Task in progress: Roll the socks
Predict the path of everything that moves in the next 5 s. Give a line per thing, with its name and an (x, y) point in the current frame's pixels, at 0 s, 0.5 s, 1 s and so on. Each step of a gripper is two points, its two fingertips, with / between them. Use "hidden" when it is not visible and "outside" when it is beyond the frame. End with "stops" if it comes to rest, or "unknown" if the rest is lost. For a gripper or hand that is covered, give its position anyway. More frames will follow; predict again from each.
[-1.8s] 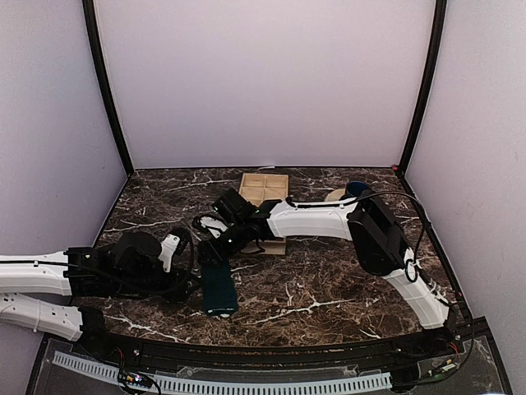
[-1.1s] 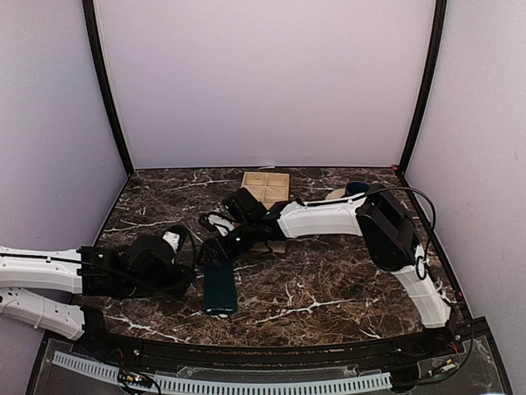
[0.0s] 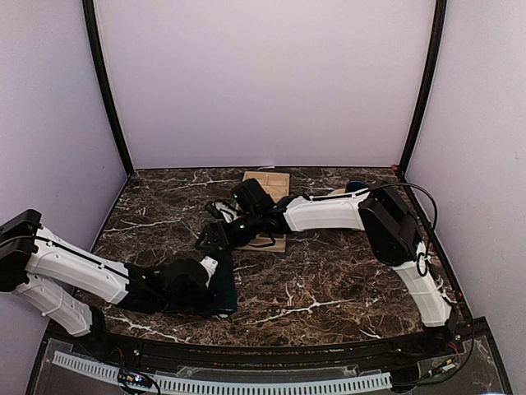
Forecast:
wooden compartment tray: (261, 211) (261, 211) (261, 211) (261, 211) (261, 211) (261, 211) (261, 211) (264, 211) (274, 209) (294, 203) (297, 202)
red, orange and black sock roll: hidden hidden (250, 211) (250, 211) (250, 211) (250, 211) (250, 211) (253, 210) (264, 209) (283, 203) (286, 202)
robot's left gripper: (221, 294)/(222, 295) (213, 283)/(219, 285) (209, 289)/(216, 294) (210, 306)/(216, 313) (214, 308)/(221, 318) (213, 309)/(220, 319) (216, 313)/(220, 319) (219, 313)/(221, 317) (220, 313)/(222, 316) (221, 313)/(223, 315) (224, 315)/(224, 315)
robot's right gripper: (197, 246)/(218, 244) (200, 238)/(222, 236) (219, 241)/(242, 233) (257, 263)/(282, 243) (284, 248)/(314, 227) (261, 244)/(282, 228) (253, 241)/(272, 226) (264, 242)/(273, 234) (282, 243)/(289, 234) (304, 234)/(313, 223) (301, 223)/(316, 207)

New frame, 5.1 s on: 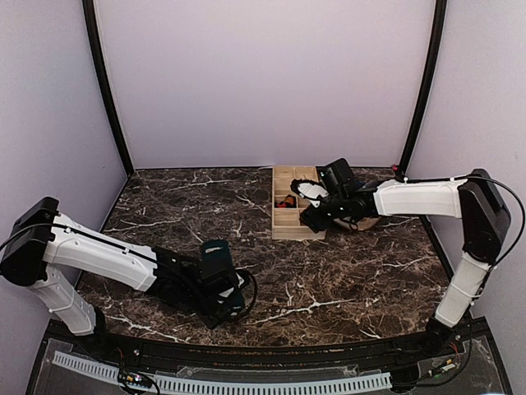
robot's left gripper: (224, 315)/(225, 316) (229, 317)/(229, 317) (227, 311)/(227, 311) (225, 307)/(226, 307) (225, 310)/(226, 310) (224, 314)/(225, 314) (223, 315)/(223, 315) (223, 317)/(223, 317) (218, 311)/(223, 312) (212, 296)/(217, 297) (207, 296)/(210, 297)
robot's right gripper: (301, 221)/(315, 205) (296, 232)/(311, 215) (282, 270)/(296, 246) (265, 308)/(273, 279) (251, 323)/(253, 294) (239, 321)/(238, 302) (237, 317)/(236, 305) (240, 314)/(239, 306) (237, 311)/(236, 309) (234, 306)/(234, 305) (236, 305)/(236, 304)

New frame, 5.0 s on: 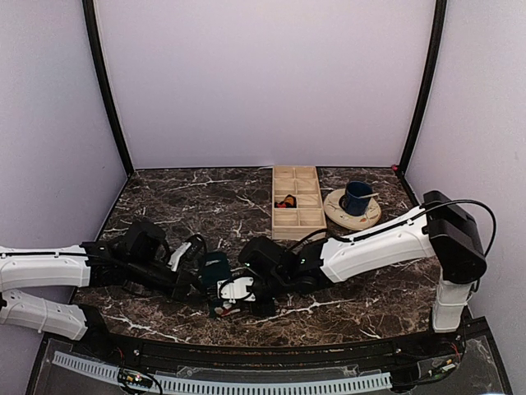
robot's left gripper: (206, 295)/(210, 296) (209, 306)/(214, 309) (212, 308)/(217, 311) (215, 311)/(219, 314) (219, 316)/(222, 319) (221, 319)/(223, 320) (223, 321)/(224, 321) (223, 326)/(223, 326) (223, 321)/(223, 321) (224, 327)/(224, 327) (224, 328)/(225, 328)
robot's right gripper: (236, 305)/(236, 304) (236, 307)/(236, 306) (236, 308)/(236, 306) (236, 309)/(236, 308) (237, 310)/(237, 309) (237, 311)/(237, 310) (238, 312)/(237, 308) (245, 319)/(244, 306) (251, 317)/(251, 303) (244, 324)/(243, 308) (241, 330)/(239, 314)

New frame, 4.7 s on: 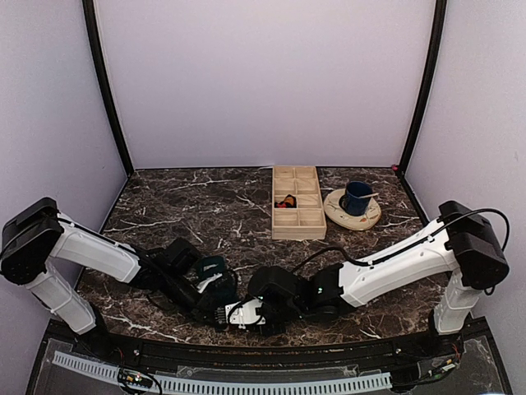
robot's left gripper: (224, 327)/(225, 327) (224, 328)/(224, 328) (224, 327)/(225, 327) (226, 325)/(226, 325) (224, 322)/(225, 322) (220, 314)/(223, 315) (208, 293)/(216, 294) (199, 289)/(207, 291) (202, 297)/(210, 303) (213, 316)/(221, 328) (221, 313)/(228, 327)
robot's right gripper: (244, 324)/(242, 308) (240, 332)/(237, 317) (238, 334)/(235, 321) (240, 325)/(238, 312) (240, 324)/(237, 314) (237, 320)/(237, 316) (235, 319)/(235, 317) (235, 318)/(235, 317) (238, 320)/(238, 319) stops

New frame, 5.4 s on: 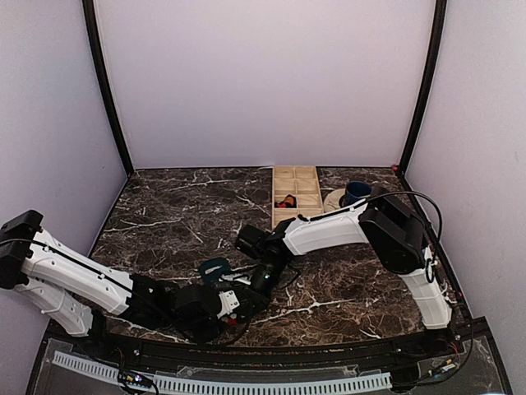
dark green socks: (223, 290) (223, 290) (222, 290) (221, 290) (220, 291) (220, 294) (220, 297) (219, 299) (218, 300) stops
robot's left gripper: (222, 313)/(229, 327) (228, 317)/(230, 324) (231, 323)/(232, 325) (231, 325)/(232, 326) (222, 323)/(223, 324) (225, 327)/(226, 328) (227, 333)/(228, 333) (226, 329)/(227, 330) (228, 332)/(228, 332) stops
robot's right gripper: (240, 321)/(240, 321) (240, 322)/(240, 321) (240, 322)/(241, 320) (241, 317)/(242, 313) (244, 304)/(247, 300) (250, 298)/(253, 293) (261, 295)/(264, 289) (250, 322)/(250, 312) (239, 327)/(238, 313) (241, 334)/(239, 320) (237, 331)/(236, 325)

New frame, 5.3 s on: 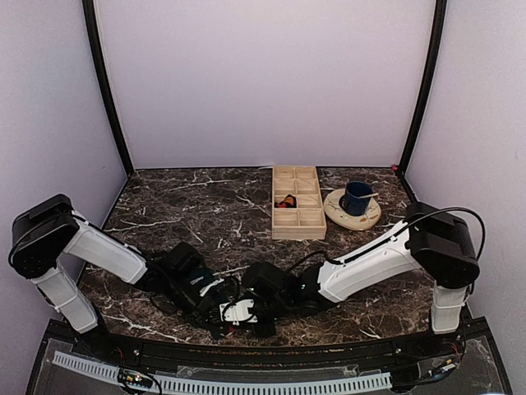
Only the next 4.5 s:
dark green socks: (213, 301) (216, 294) (220, 277) (223, 274) (224, 274) (224, 274) (224, 275) (224, 276) stops
robot's left gripper: (224, 331)/(227, 331) (212, 295)/(220, 296) (197, 279)/(207, 281) (197, 286)/(206, 288) (208, 296)/(217, 302) (217, 291)/(225, 300) (222, 296)/(229, 307) (226, 299)/(231, 307) (233, 302)/(234, 304) (239, 306)/(240, 307)
robot's right gripper: (235, 327)/(235, 324) (235, 319)/(235, 318) (232, 304)/(233, 303) (234, 300)/(235, 299) (235, 302)/(236, 301) (235, 302)/(235, 301) (235, 304)/(236, 303) (236, 304)/(237, 303) (241, 304)/(241, 303) (245, 307)/(247, 304)

